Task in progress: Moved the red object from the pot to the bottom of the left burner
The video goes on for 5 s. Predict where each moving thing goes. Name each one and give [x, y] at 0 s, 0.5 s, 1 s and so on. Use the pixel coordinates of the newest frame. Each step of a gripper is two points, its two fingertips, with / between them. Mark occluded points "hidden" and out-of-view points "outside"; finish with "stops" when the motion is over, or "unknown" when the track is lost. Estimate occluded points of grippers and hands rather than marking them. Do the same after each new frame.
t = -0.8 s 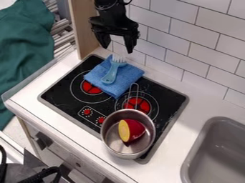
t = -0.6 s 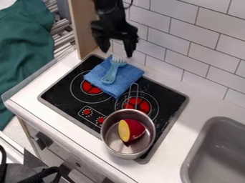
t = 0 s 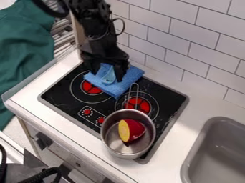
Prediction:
red sweet potato half: [131, 131] [131, 131] [131, 131] [131, 131] [131, 130] [131, 131] [131, 131] [131, 132] [128, 119] [115, 88] [85, 82]
black robot gripper: [94, 74]/[119, 81] [100, 86]/[126, 95] [105, 100]/[131, 111] [108, 115]/[133, 125] [110, 118]/[135, 128] [113, 122]/[138, 132] [114, 129]/[139, 139] [117, 131]/[141, 141] [115, 118]/[140, 128] [102, 86]/[126, 96] [71, 82]/[96, 86]

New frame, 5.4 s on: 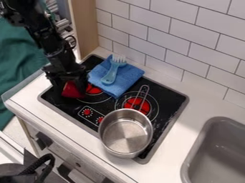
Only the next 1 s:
black robot gripper: [58, 90]/[83, 93] [58, 86]/[81, 87] [62, 70]/[87, 74]

